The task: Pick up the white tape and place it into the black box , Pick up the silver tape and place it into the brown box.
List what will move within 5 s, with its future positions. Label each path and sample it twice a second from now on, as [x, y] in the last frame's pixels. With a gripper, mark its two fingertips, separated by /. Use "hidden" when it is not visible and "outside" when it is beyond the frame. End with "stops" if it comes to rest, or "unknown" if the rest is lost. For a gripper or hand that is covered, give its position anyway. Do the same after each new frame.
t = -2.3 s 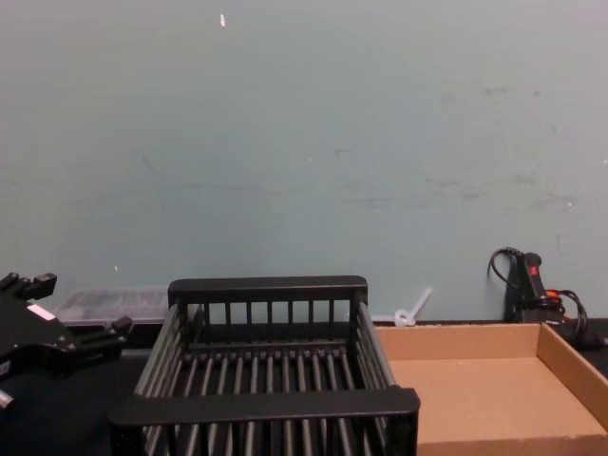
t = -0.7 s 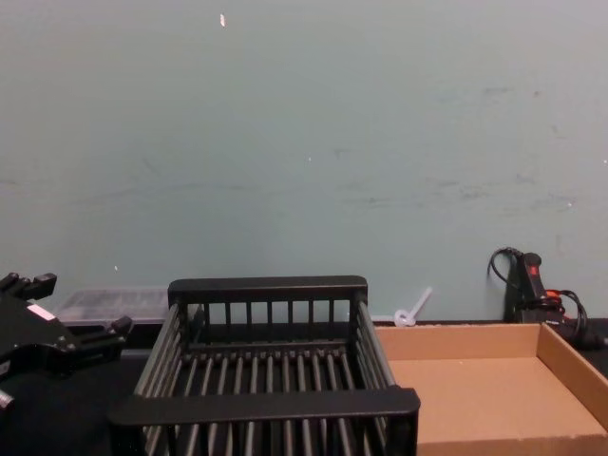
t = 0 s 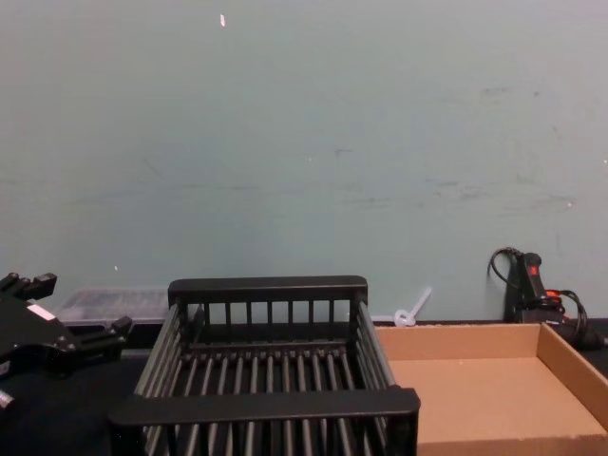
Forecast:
white tape roll: hidden hidden hidden hidden hidden [584, 375] [527, 337] [460, 310] [399, 294] [358, 287] [333, 286]
right gripper: outside outside outside outside outside [563, 407]/[572, 395] [497, 361]/[506, 350] [427, 332]/[435, 321] [367, 316]/[374, 306] [326, 311]/[333, 302] [301, 312]/[309, 302]

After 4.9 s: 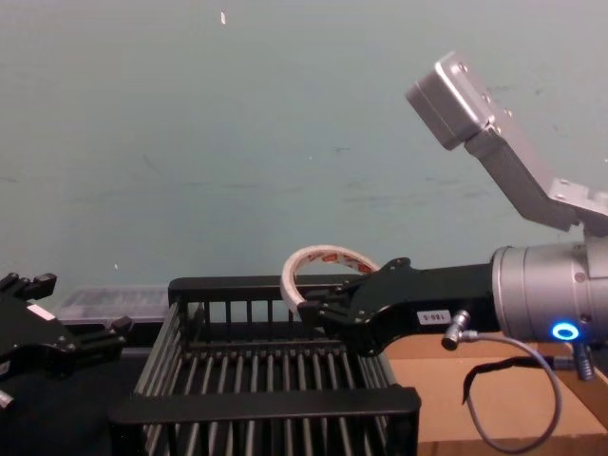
white tape roll: [333, 286] [325, 337] [313, 414] stops
right gripper: [301, 312]/[309, 302] [292, 320]/[314, 295] [278, 335]/[324, 283] [297, 326]/[346, 272] [355, 313]/[403, 263] [430, 368]/[470, 313] [474, 454]/[510, 411] [518, 454]/[553, 454] outside outside outside

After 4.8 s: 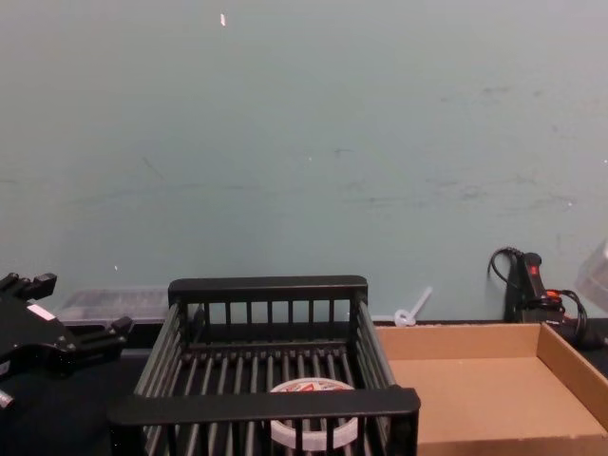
silver tape roll: hidden hidden hidden hidden hidden hidden hidden [519, 376] [519, 375] [523, 383] [545, 408]
right gripper: outside outside outside outside outside outside outside [518, 358]/[532, 347] [517, 357]/[533, 345] [512, 361]/[537, 341] [497, 374]/[550, 332]

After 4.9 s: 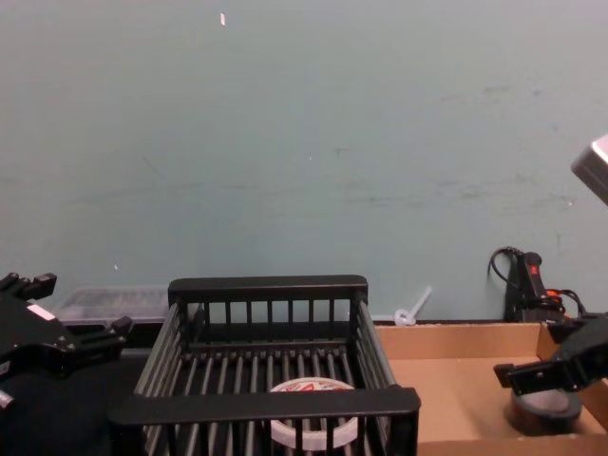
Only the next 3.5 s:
right gripper: [497, 374]/[550, 332] [497, 374]/[550, 332] [520, 323]/[580, 268] [533, 350]/[606, 342] [540, 354]/[606, 349] stops

